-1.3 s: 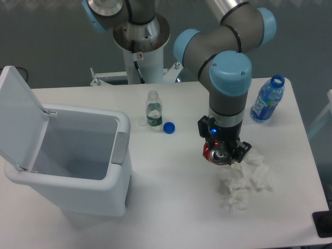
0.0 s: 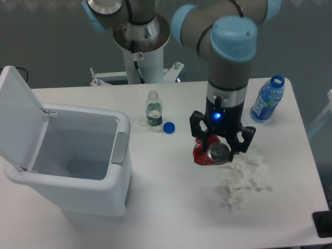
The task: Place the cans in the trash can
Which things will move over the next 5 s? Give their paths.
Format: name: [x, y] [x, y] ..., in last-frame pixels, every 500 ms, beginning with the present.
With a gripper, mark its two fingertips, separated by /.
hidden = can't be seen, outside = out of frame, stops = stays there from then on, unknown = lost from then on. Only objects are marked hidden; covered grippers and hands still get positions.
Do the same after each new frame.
crushed red can: [211, 150] [195, 146] [168, 128] [136, 110] [107, 121] [86, 130] [79, 133] [73, 136] [73, 139] [72, 142] [83, 171]
gripper: [229, 160]/[207, 153] [219, 150]/[194, 146] [195, 125]/[168, 122] [161, 102]/[132, 99] [135, 113]/[106, 107] [110, 132]/[81, 126] [108, 138]/[80, 132] [94, 139]/[67, 132] [96, 144]/[69, 136] [96, 146]/[67, 138] [98, 150]/[67, 141]

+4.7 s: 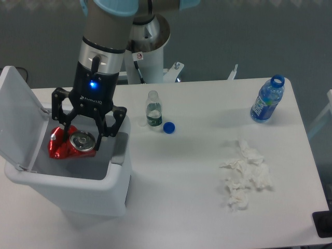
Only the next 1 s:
crushed red can: [72, 143] [88, 185] [87, 184]
gripper: [95, 147]/[67, 139] [101, 148]/[62, 136] [108, 141]/[67, 128]

